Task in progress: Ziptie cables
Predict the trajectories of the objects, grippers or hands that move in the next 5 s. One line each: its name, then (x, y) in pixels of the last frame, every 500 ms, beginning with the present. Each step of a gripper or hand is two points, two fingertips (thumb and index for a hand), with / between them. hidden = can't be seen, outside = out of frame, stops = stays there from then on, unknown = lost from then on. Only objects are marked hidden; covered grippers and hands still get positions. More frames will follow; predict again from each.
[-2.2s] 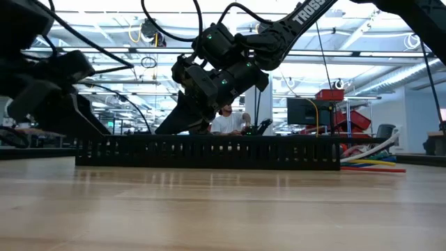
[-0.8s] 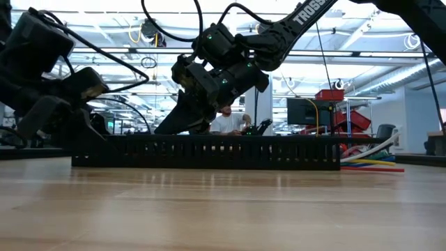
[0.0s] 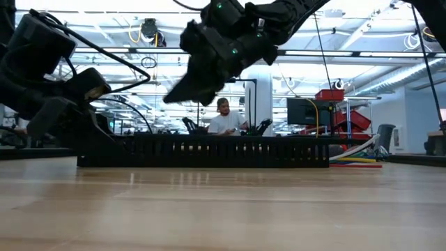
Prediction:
black slotted cable duct: (203, 151) (205, 151) (208, 151) (210, 152) (219, 152) (225, 152) (227, 152) (226, 152) (229, 152) (233, 151) (233, 151)
bundle of coloured cables: (236, 156) (237, 156) (240, 156) (242, 156) (249, 156) (253, 156) (255, 156) stops
black zip tie: (135, 109) (134, 108) (136, 108) (137, 110) (142, 110) (147, 108) (147, 108) (147, 108) (151, 109) (159, 110) (158, 109)
black zip tie: (250, 120) (252, 120) (254, 120) (256, 120) (262, 120) (266, 120) stops
robot's left gripper: (131, 154)/(125, 155) (134, 154)/(128, 155) (145, 142)/(139, 142) (131, 157)/(124, 159) (132, 153)/(127, 153) (137, 162)/(134, 162) (149, 161)/(143, 162) (129, 162)/(121, 162) (129, 161)/(125, 162) (134, 164)/(131, 165) (134, 164)/(131, 166)
robot's right gripper: (163, 96)/(163, 96) (149, 139)/(149, 139) (149, 143)/(149, 143) (155, 148)/(155, 148) (161, 153)/(161, 153) (160, 151)/(160, 151) (150, 150)/(150, 150) (150, 148)/(150, 148) (151, 150)/(151, 150) (140, 130)/(140, 130) (178, 132)/(178, 132)

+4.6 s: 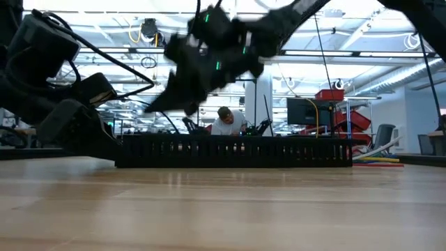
black zip tie: (160, 111) (157, 108) (156, 108) (156, 108) (158, 108) (159, 101) (161, 93) stops
robot's left gripper: (135, 164)/(131, 165) (134, 164)/(130, 166) (133, 165)/(130, 166) (132, 166)/(129, 168) (141, 148)/(136, 147) (148, 86)/(142, 73) (138, 46)/(132, 26) (125, 64)/(116, 47) (125, 61)/(115, 44) stops
robot's right gripper: (142, 114)/(142, 114) (167, 139)/(167, 139) (166, 145)/(166, 145) (166, 141)/(166, 141) (172, 93)/(172, 95) (220, 67)/(220, 69) (294, 56)/(295, 60) (314, 60)/(314, 65) (321, 50)/(319, 56) (334, 49)/(332, 54) (336, 64)/(334, 69)

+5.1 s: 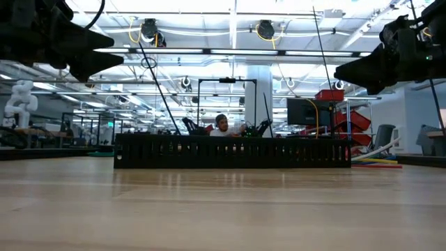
black slotted cable duct: (232, 151) (232, 151) (232, 151) (232, 151) (232, 151) (232, 151) (232, 151) (234, 152) (245, 153) (251, 154) (252, 155)
black zip tie: (269, 120) (269, 120) (269, 120) (269, 120) (269, 120) (269, 120) (269, 120) (272, 119) (289, 116) (297, 115) (298, 114)
gloved hand: outside outside outside outside outside outside outside (252, 169)/(270, 133) (267, 173)/(282, 129) (292, 178)/(311, 138) (311, 181)/(336, 149)
robot's left gripper: (124, 59)/(114, 43) (123, 71)/(118, 60) (124, 69)/(118, 58) (124, 69)/(119, 58) (125, 53)/(120, 42) (125, 59)/(119, 51) (125, 60)/(119, 52) (125, 60)/(119, 52) (124, 64)/(122, 58) (120, 43)/(100, 32) (97, 22)/(50, 4)

